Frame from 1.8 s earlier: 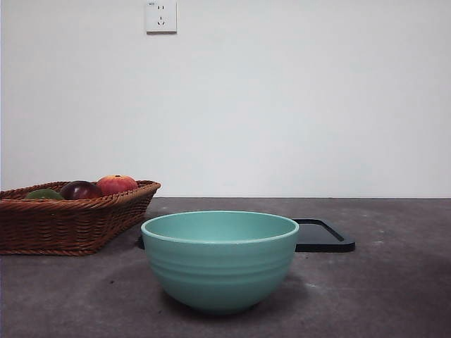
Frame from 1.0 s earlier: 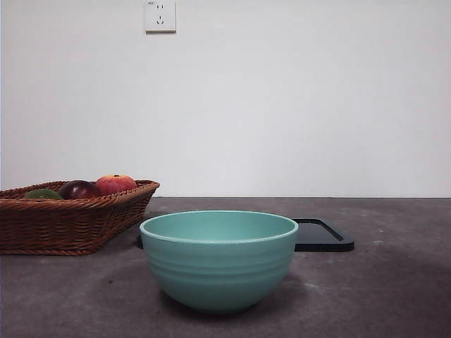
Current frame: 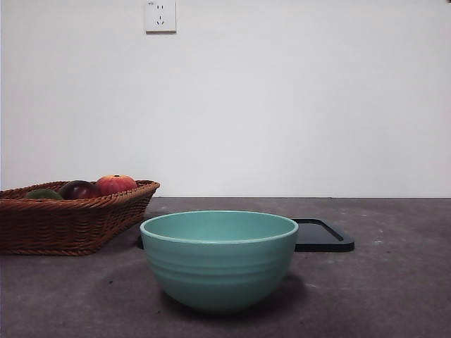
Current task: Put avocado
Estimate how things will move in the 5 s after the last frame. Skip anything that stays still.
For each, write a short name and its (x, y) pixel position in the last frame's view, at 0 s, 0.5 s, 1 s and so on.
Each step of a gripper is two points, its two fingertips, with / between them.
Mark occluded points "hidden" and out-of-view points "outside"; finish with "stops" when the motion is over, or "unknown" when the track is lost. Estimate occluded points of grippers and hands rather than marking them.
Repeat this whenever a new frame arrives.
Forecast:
green avocado: (44, 210) (44, 210) (44, 210) (44, 210) (44, 210) (44, 210) (44, 210) (51, 188) (76, 133) (145, 116) (203, 200)
left gripper: outside outside outside outside (0, 97)/(57, 76) (9, 165)/(80, 144) (15, 218)/(88, 203) (27, 201)/(83, 191) (56, 151)/(105, 139) (123, 137)/(181, 123) (178, 216)/(237, 210)

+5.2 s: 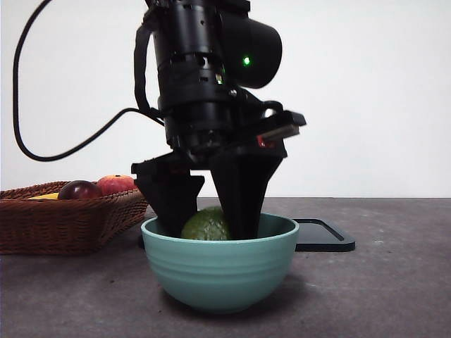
green avocado: (213, 242) (210, 252) (217, 254) (215, 254) (215, 254) (215, 254) (215, 254) (225, 254) (245, 231) (239, 190) (236, 201)
teal bowl: (220, 261) (212, 258) (218, 261) (218, 261) (218, 261) (218, 261) (218, 261) (222, 261) (237, 237) (244, 194) (242, 205)
left gripper: (187, 258)/(244, 254) (176, 256)/(260, 247) (191, 119)/(272, 75) outside outside outside outside outside outside outside outside
right gripper: outside outside outside outside outside (377, 15)/(411, 74) (268, 151)/(338, 175) (255, 237)/(308, 244) (284, 229)/(289, 229) (285, 188)/(289, 188) (273, 191)/(292, 193)

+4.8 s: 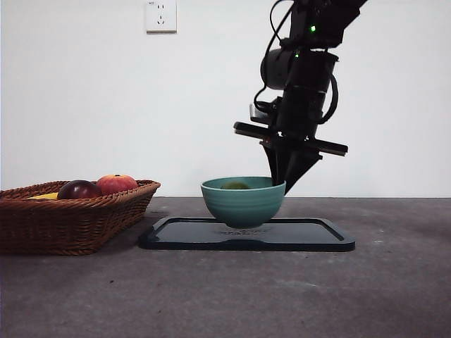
green avocado: (235, 199) (237, 205) (239, 207) stops
teal bowl: (243, 201) (241, 210) stops
right gripper: (278, 196)/(283, 196) (264, 183)/(307, 188) (313, 75)/(376, 81) outside outside outside outside outside outside outside outside

